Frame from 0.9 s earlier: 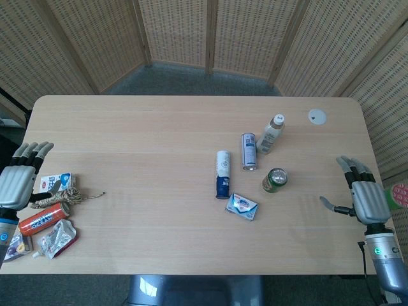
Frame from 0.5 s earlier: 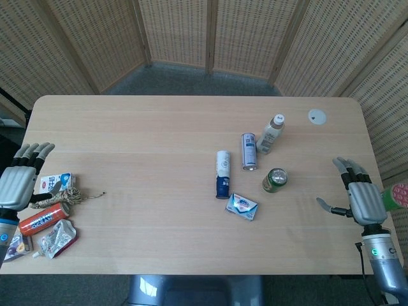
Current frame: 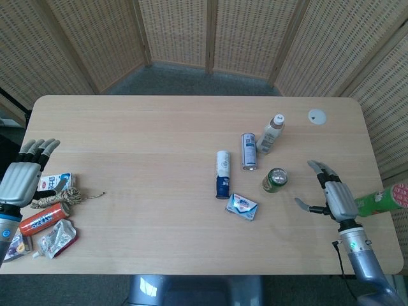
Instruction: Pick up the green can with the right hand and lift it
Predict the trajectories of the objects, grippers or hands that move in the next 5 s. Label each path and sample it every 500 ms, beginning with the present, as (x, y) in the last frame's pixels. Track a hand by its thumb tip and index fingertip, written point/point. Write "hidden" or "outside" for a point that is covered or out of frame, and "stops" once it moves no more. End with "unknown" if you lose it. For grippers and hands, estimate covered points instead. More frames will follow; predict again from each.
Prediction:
green can: (275, 180) (275, 180) (275, 180) (275, 180) (275, 180) (275, 180) (275, 180) (274, 180) (272, 179) (274, 178) (282, 175)
left robot hand: (66, 178)/(60, 141) (62, 179)/(56, 142) (61, 178)/(55, 141) (61, 179)/(54, 142) (61, 181)/(55, 143) (62, 183)/(54, 144) (60, 184)/(51, 145) (57, 185)/(47, 146) (56, 186)/(46, 147) (58, 186)/(47, 147) (59, 187)/(48, 148)
right robot hand: (295, 198)/(308, 161) (280, 197)/(292, 161) (275, 193)/(286, 159) (273, 189)/(285, 156) (273, 188)/(286, 157) (271, 188)/(285, 158) (267, 189)/(280, 158) (264, 187)/(276, 155) (261, 186)/(271, 154) (263, 185)/(270, 158) (271, 183)/(278, 162)

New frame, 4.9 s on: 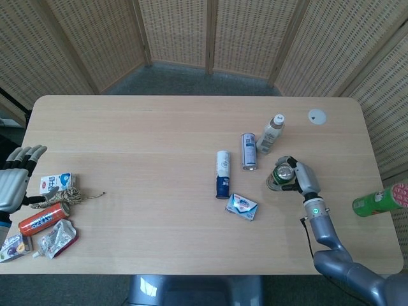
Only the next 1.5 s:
green can: (280, 177) (289, 168) (289, 152) (290, 139)
right robot hand: (269, 184)/(276, 163) (279, 177)/(284, 155) (278, 162)/(283, 137) (277, 150)/(283, 122)

